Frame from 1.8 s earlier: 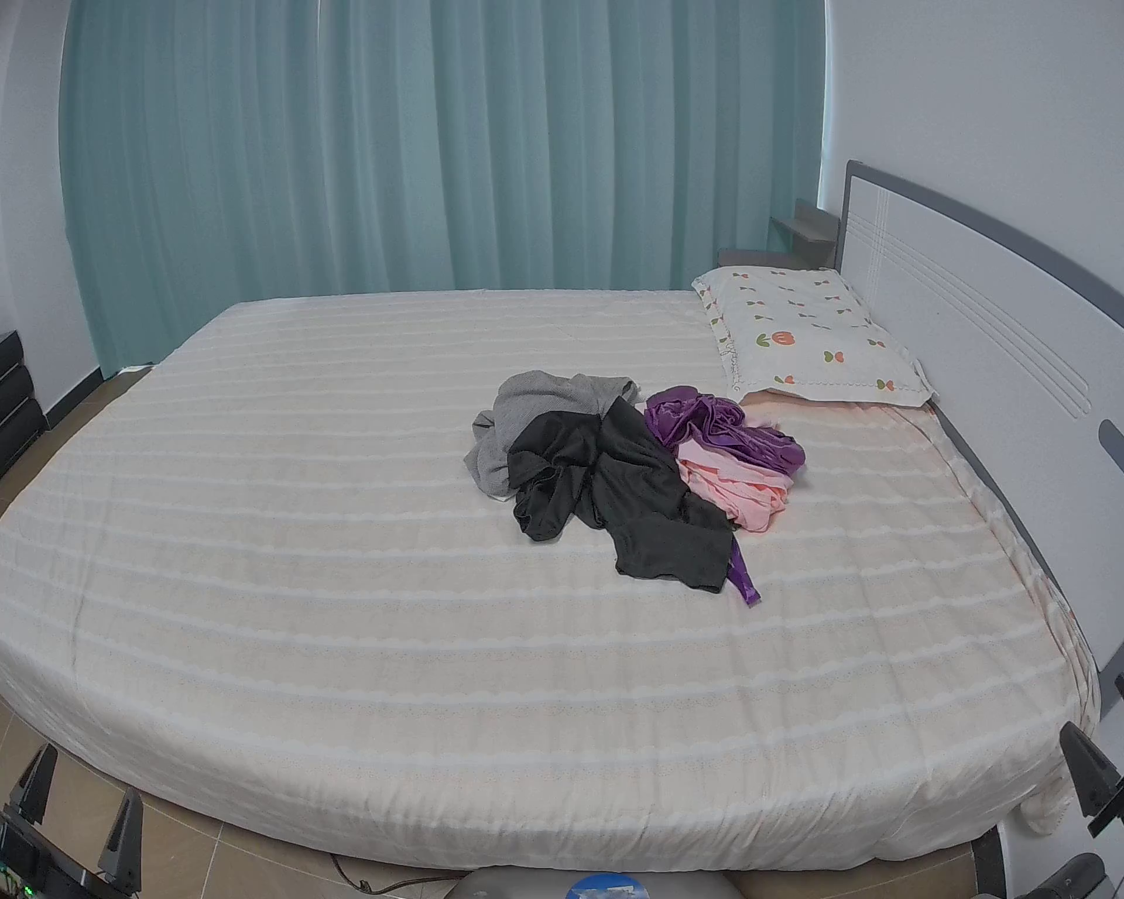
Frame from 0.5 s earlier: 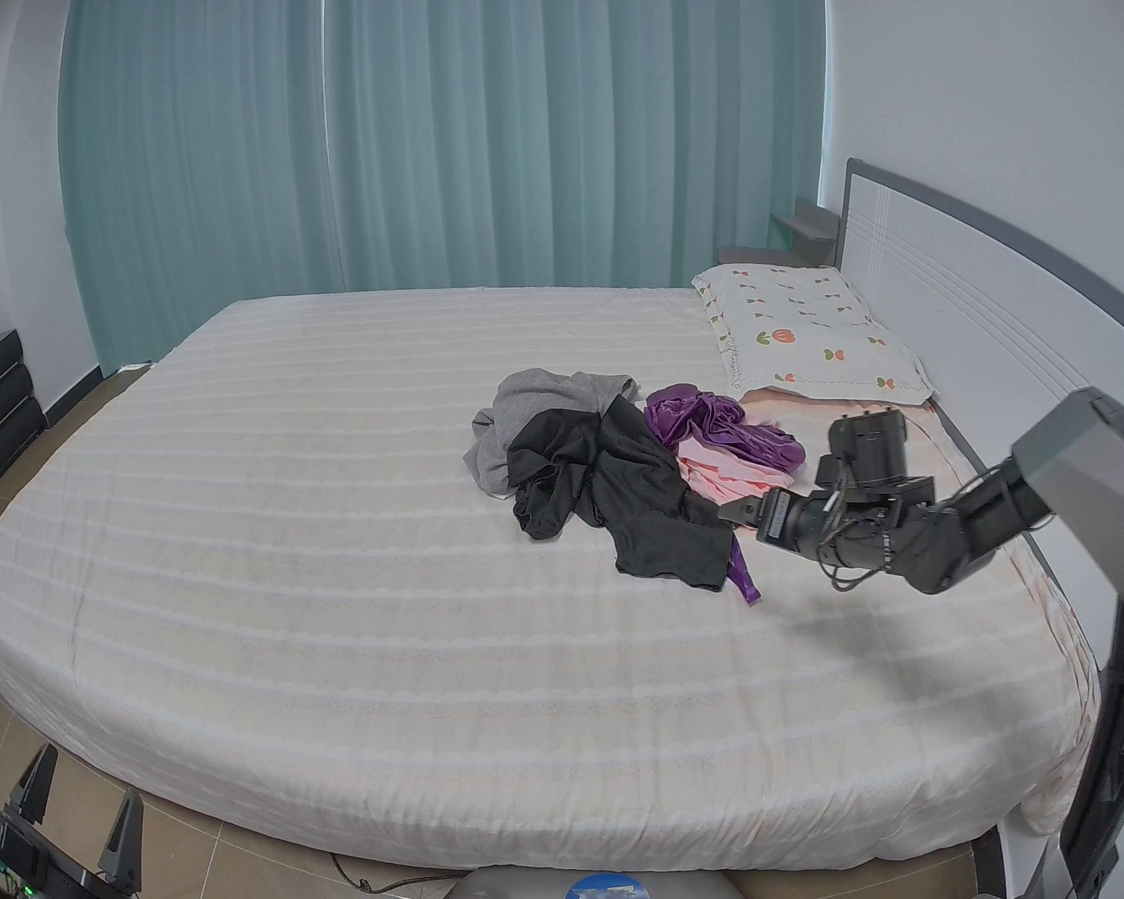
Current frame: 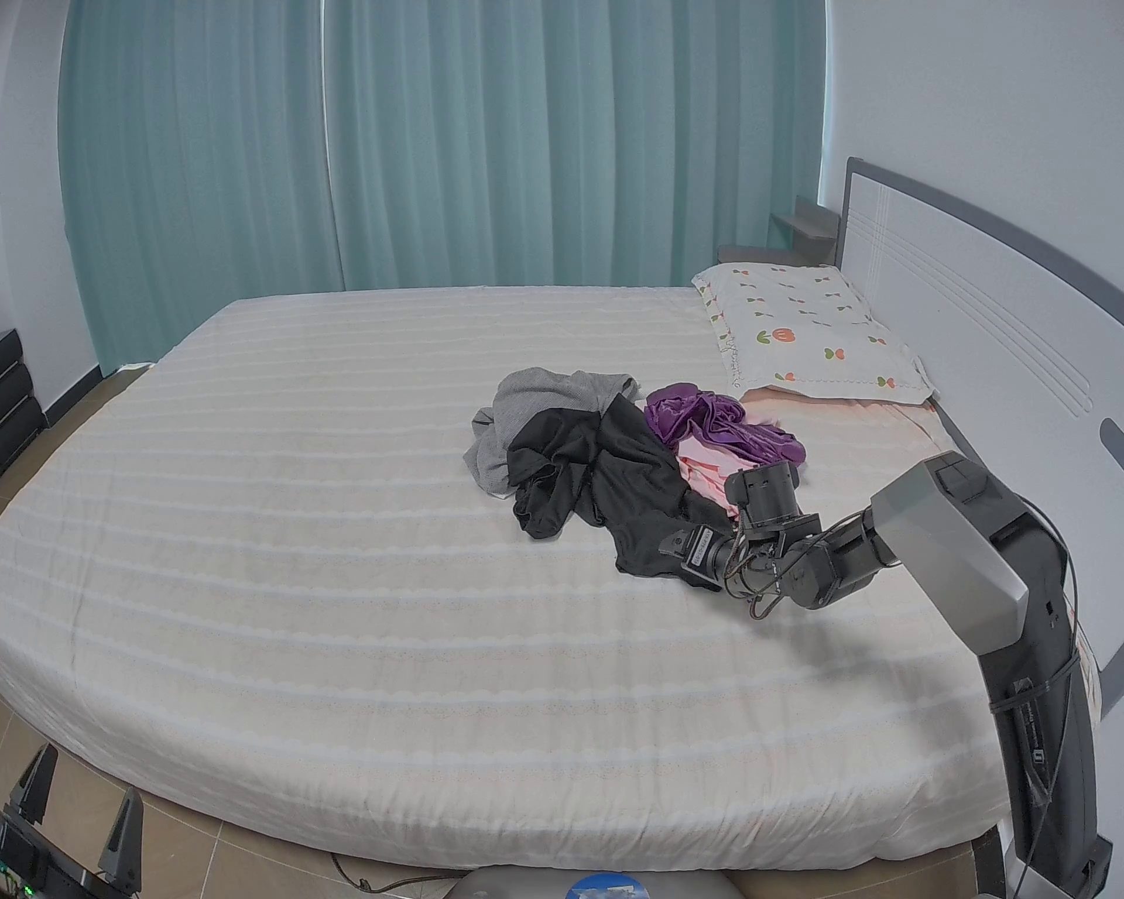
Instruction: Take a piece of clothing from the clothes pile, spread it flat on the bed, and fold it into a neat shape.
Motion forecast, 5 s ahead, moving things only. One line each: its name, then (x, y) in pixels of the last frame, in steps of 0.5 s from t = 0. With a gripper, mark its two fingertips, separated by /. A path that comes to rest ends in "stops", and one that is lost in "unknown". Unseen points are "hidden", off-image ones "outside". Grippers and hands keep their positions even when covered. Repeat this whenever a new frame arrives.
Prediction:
black T-shirt: (620, 493) (620, 493) (619, 489) (615, 484) (621, 491) (681, 544) (681, 553) (683, 560) (683, 547) (685, 536) (682, 559)
robot's left gripper: (56, 749)/(135, 792) (56, 749)/(135, 792) (56, 749)/(135, 792) (56, 749)/(135, 792) (56, 749)/(135, 792) (55, 747)/(136, 793) (22, 676)/(91, 725) (178, 682)/(255, 729) (357, 644)/(446, 670) (504, 603)/(592, 616) (520, 604)/(597, 602)
robot's right gripper: (667, 548)/(727, 579) (665, 539)/(723, 569) (674, 556)/(688, 562) (691, 554)/(694, 557) (709, 485)/(713, 489) (749, 313)/(751, 318) (758, 302)/(760, 307) (756, 325)/(758, 329) (755, 295)/(757, 300) (753, 277)/(755, 282) (774, 261)/(776, 266)

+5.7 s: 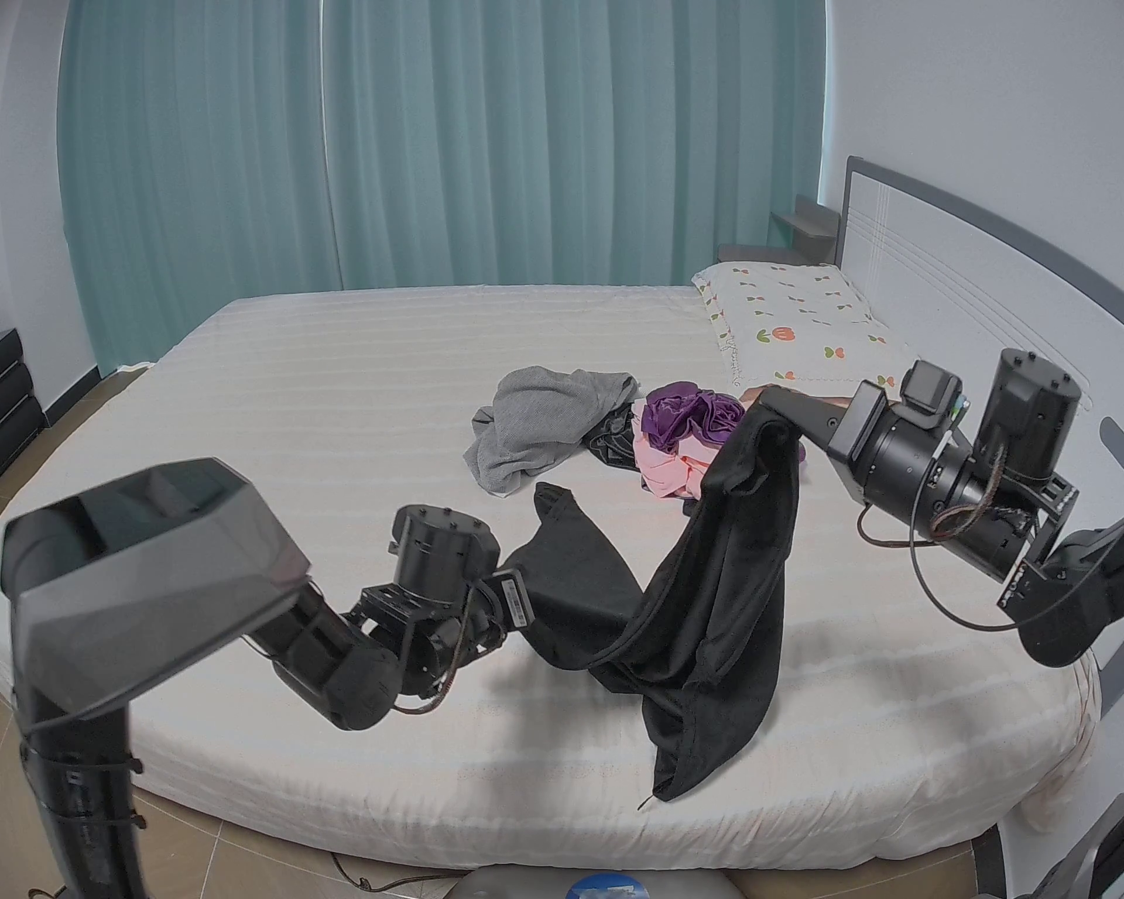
black T-shirt: (678, 602) (685, 560) (630, 620) (618, 618) (611, 603) (608, 595) (619, 598) (635, 599) (655, 600) (669, 600) (673, 599)
robot's left gripper: (494, 591)/(500, 590) (423, 477)/(428, 474) (404, 548)/(409, 544) (412, 572)/(417, 568) (418, 573)/(423, 568) (418, 567)/(422, 562) (413, 557)/(418, 553) (405, 542)/(409, 537) stops
robot's right gripper: (768, 399)/(771, 403) (823, 327)/(826, 332) (761, 475)/(764, 479) (727, 509)/(731, 512) (723, 512)/(727, 516) (721, 516)/(724, 519) (722, 514)/(725, 517) (727, 507)/(731, 510) (737, 493)/(740, 497) (752, 475)/(756, 478) (758, 463)/(761, 467)

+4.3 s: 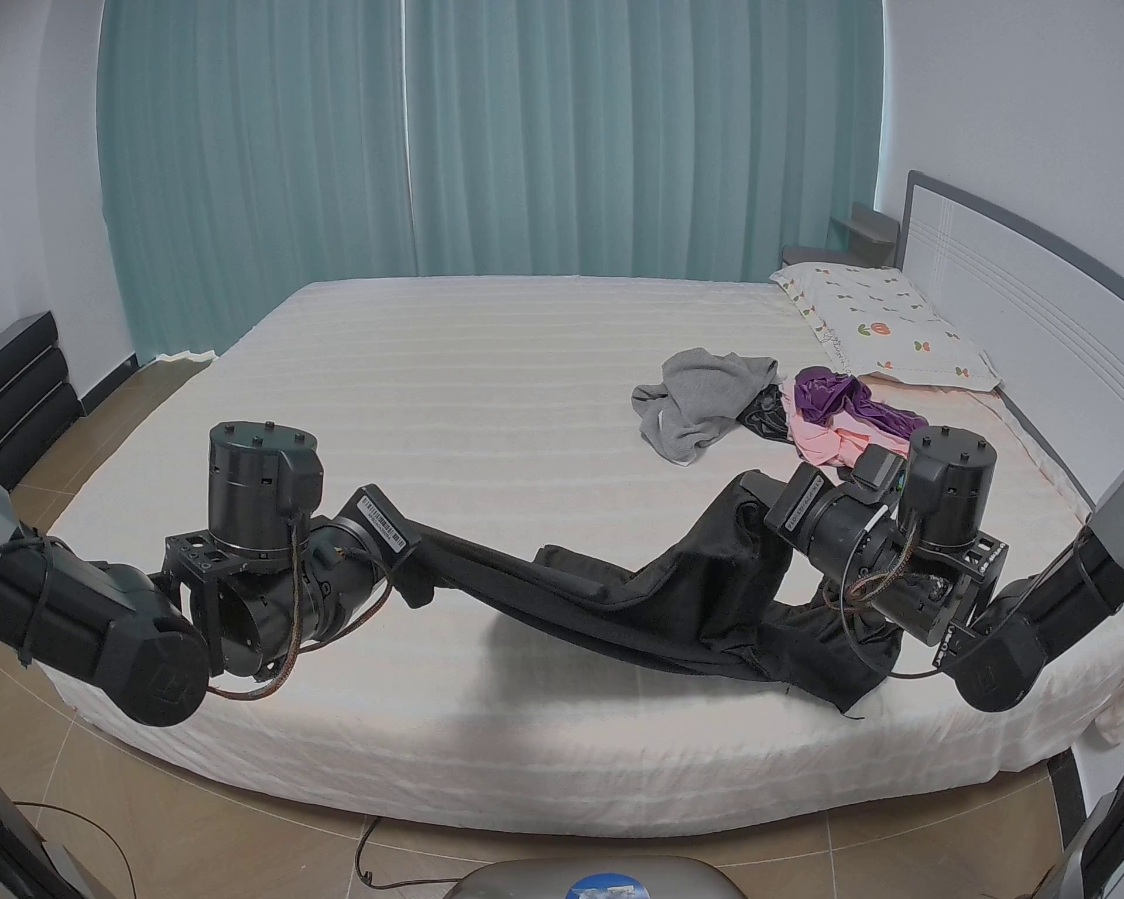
black T-shirt: (667, 601) (673, 599) (673, 601) (669, 597) (671, 577) (667, 526) (652, 507) (644, 559) (629, 627) (621, 662) (619, 668)
robot's left gripper: (403, 537)/(407, 532) (402, 536)/(406, 531) (402, 538)/(407, 533) (400, 536)/(404, 531) (376, 532)/(381, 526) (331, 464)/(337, 459) (354, 383)/(359, 377) (410, 406)/(415, 401) (443, 494)/(447, 491) (426, 575)/(485, 530) (370, 580)/(416, 526)
robot's right gripper: (749, 482)/(753, 485) (753, 469)/(756, 473) (769, 466)/(772, 469) (802, 467)/(805, 471) (859, 422)/(862, 426) (1009, 237)/(1009, 244) (921, 190)/(923, 196) (828, 253)/(832, 257) (780, 366)/(783, 369) (726, 467)/(779, 502) (766, 498)/(812, 538)

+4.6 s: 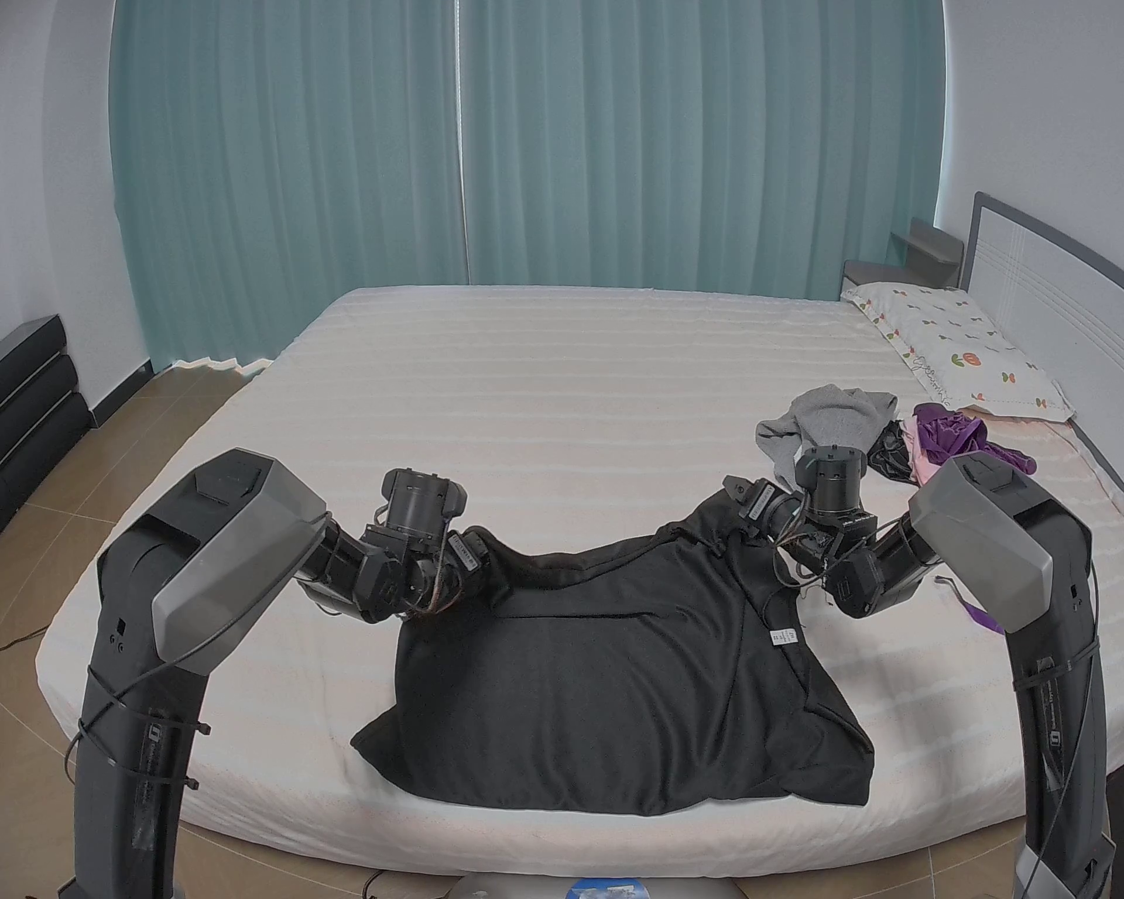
black T-shirt: (620, 669) (619, 668) (619, 666) (618, 665) (618, 665) (619, 665) (620, 664) (620, 664) (618, 655) (616, 616) (616, 611)
robot's left gripper: (415, 594)/(474, 551) (364, 568)/(408, 510) (366, 579)/(405, 517) (360, 612)/(389, 542) (355, 604)/(380, 531) (359, 608)/(384, 534) (364, 619)/(391, 546) (356, 634)/(386, 561) (359, 670)/(398, 599) (353, 706)/(406, 648) (384, 680)/(400, 663)
robot's right gripper: (734, 482)/(786, 517) (762, 507)/(807, 548) (747, 517)/(791, 558) (730, 501)/(774, 542) (735, 509)/(763, 534) (760, 470)/(762, 472) (754, 444)/(793, 483) (773, 494)/(812, 537) (798, 568)/(839, 614) (814, 597)/(853, 641) (811, 604)/(850, 648)

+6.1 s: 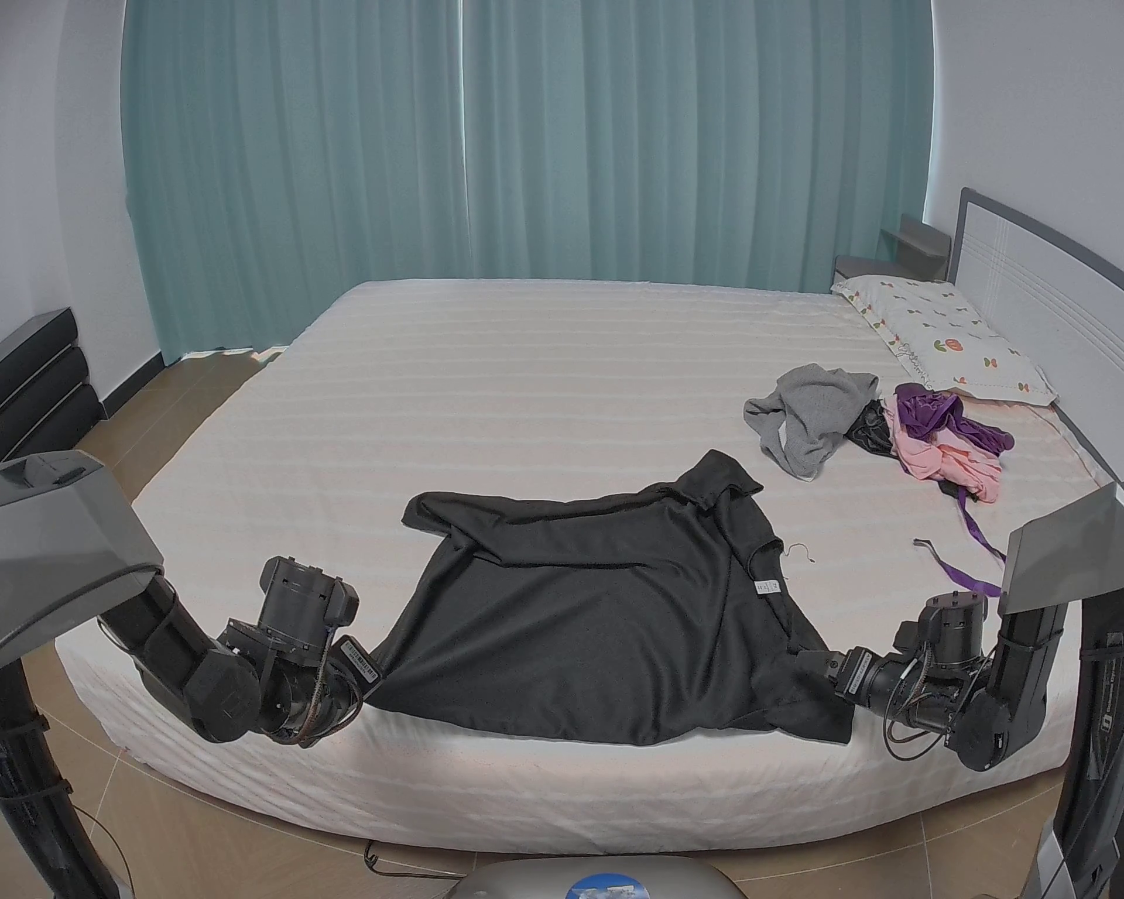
black T-shirt: (613, 611) (613, 611) (613, 609) (609, 592) (604, 590) (599, 588) (594, 586) (594, 586) (594, 586) (613, 595) (627, 627)
robot's left gripper: (357, 693)/(360, 690) (357, 689)/(360, 686) (353, 676)/(356, 673) (350, 667)/(353, 663) (357, 674)/(359, 671) (360, 684)/(363, 680) (358, 686)/(361, 683) (358, 685)/(361, 681) (358, 687)/(361, 683) (351, 694)/(354, 691) (339, 724)/(343, 722)
robot's right gripper: (801, 657)/(850, 684) (809, 661)/(860, 684) (835, 650)/(838, 651) (836, 551)/(839, 552) (809, 510)/(812, 512) (781, 515)/(826, 549) (782, 606)/(828, 640) (760, 616)/(807, 650) (785, 645)/(788, 647) (843, 692)/(846, 694) (864, 775)/(873, 776)

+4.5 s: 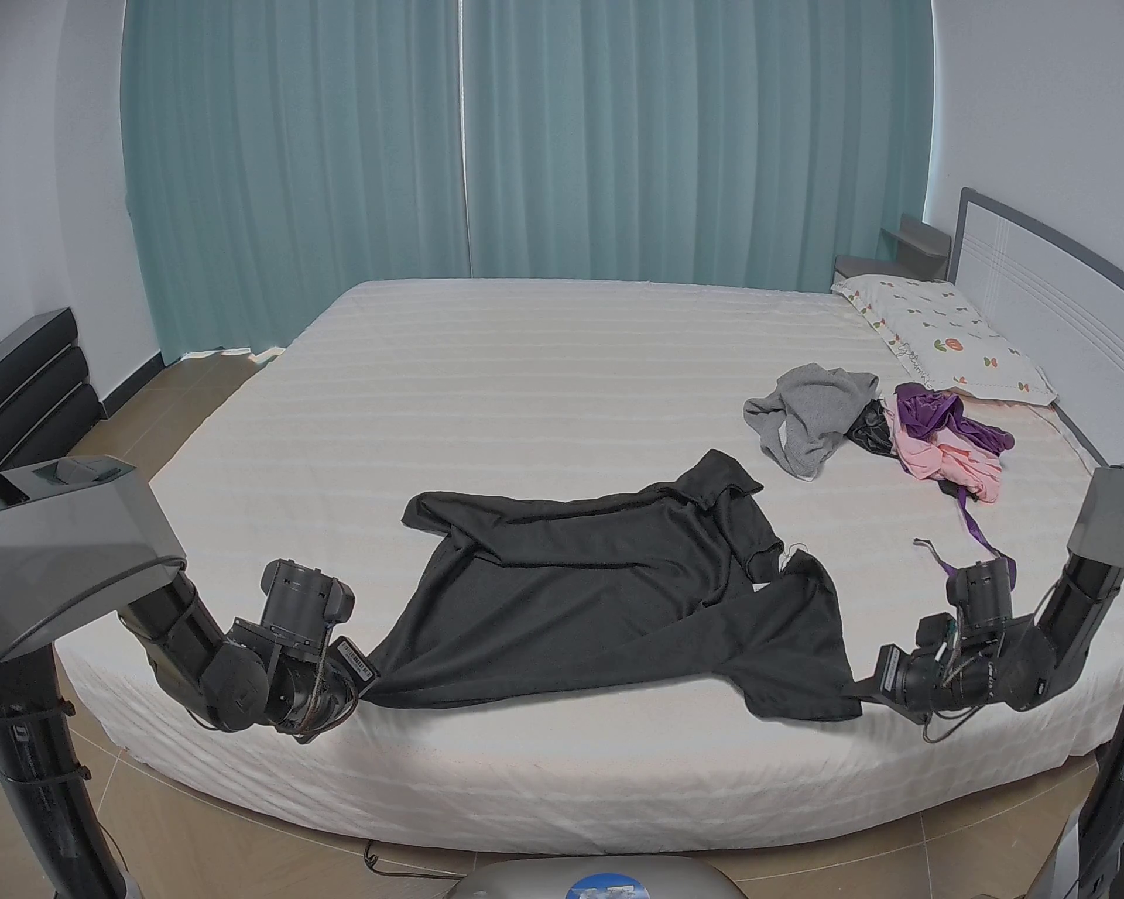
black T-shirt: (613, 595) (627, 627) (627, 627) (627, 627) (626, 629) (623, 634) (620, 639) (620, 639) (620, 642) (620, 656) (620, 668)
robot's left gripper: (351, 694)/(354, 691) (339, 724)/(343, 722) (339, 725)/(343, 723) (341, 727)/(345, 724) (341, 728)/(344, 725) (337, 737)/(341, 735) (316, 753)/(366, 726) (305, 731)/(373, 687) (309, 707)/(370, 652) (315, 700)/(373, 641) (327, 689)/(380, 625)
robot's right gripper: (843, 692)/(846, 694) (864, 775)/(873, 776) (831, 712)/(884, 723) (819, 686)/(871, 699) (851, 701)/(854, 702) (879, 728)/(882, 729) (857, 727)/(901, 736) (855, 663)/(894, 696) (857, 645)/(893, 684) stops

